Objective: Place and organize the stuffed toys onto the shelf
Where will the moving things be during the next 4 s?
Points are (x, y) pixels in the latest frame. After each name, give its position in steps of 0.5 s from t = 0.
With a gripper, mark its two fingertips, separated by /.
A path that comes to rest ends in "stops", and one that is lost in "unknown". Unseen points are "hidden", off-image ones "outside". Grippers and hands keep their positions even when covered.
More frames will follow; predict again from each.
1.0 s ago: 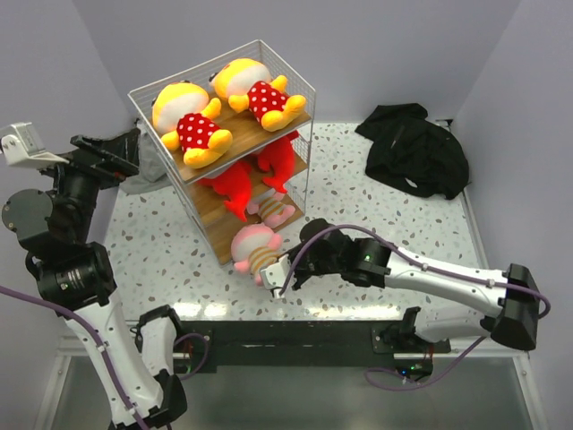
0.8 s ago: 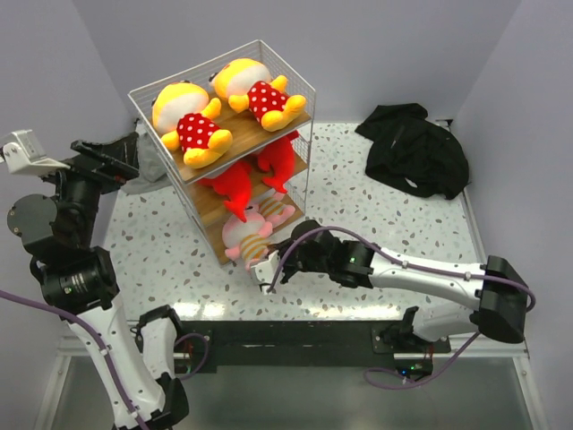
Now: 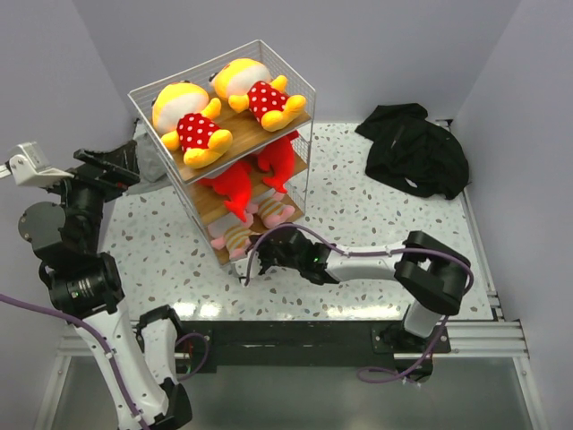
robot's left gripper: (101, 156)/(131, 141) (101, 162)/(130, 145) (98, 153)/(129, 137) (97, 80)/(131, 81) (157, 34)/(188, 42) (191, 83)/(219, 109) (200, 155)/(221, 182) (189, 193)/(212, 220) (199, 228)/(222, 248)
robot's right gripper: (250, 238)/(250, 238) (243, 237)/(242, 231) (248, 238)/(246, 218) (265, 237)/(275, 213) (279, 244)/(293, 226) (305, 239)/(322, 226) (337, 233)/(355, 223) (347, 232)/(372, 222) (352, 236)/(378, 228)

